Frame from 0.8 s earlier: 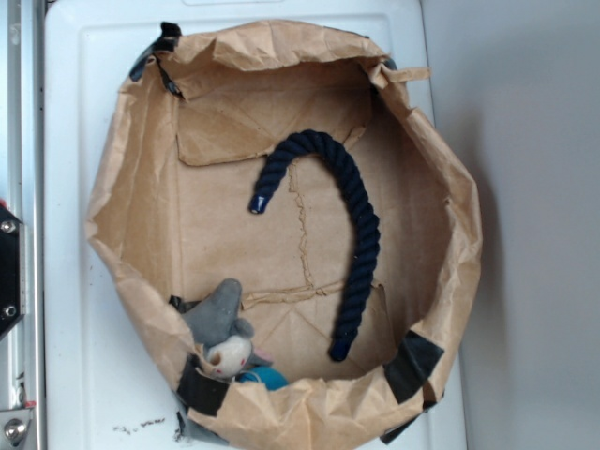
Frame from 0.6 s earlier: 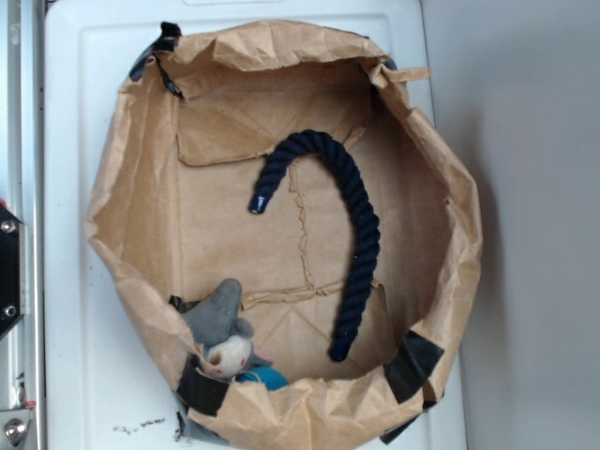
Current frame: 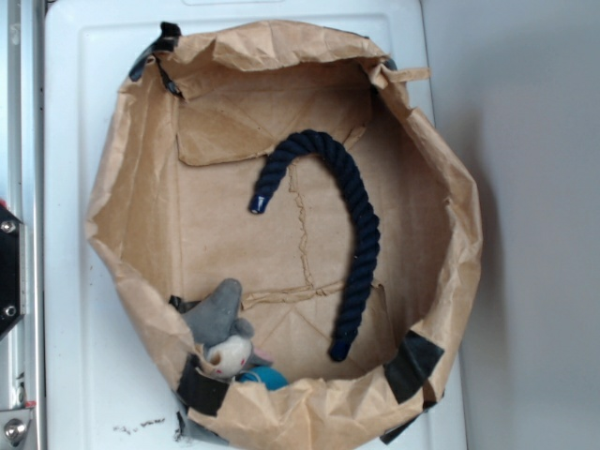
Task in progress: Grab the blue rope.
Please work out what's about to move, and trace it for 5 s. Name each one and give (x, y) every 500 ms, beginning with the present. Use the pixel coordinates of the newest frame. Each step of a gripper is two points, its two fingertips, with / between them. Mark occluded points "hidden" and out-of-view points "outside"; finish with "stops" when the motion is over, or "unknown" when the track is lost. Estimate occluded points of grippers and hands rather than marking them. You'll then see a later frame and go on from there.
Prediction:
black robot gripper: outside outside (169, 270)/(211, 382) (237, 230)/(286, 345) (237, 210)/(287, 309) (263, 197)/(314, 278) (301, 236)/(348, 306) (320, 261)/(351, 310) (300, 261)/(323, 293) (281, 248)/(319, 305) (269, 230)/(317, 307)

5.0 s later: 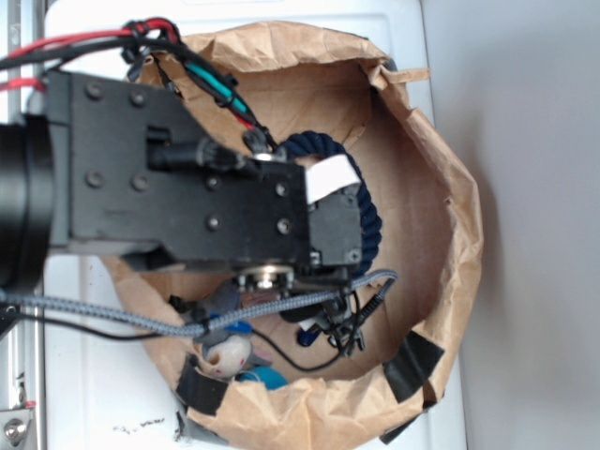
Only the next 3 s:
dark blue rope: (327, 217) (327, 217) (327, 217) (327, 217) (324, 218) (315, 220) (300, 223)
black robot gripper: (269, 230)/(317, 307) (314, 227)/(358, 300) (336, 236)/(378, 301) (351, 251)/(379, 292) (344, 261)/(365, 289) (326, 264)/(345, 287) (304, 256)/(324, 281)

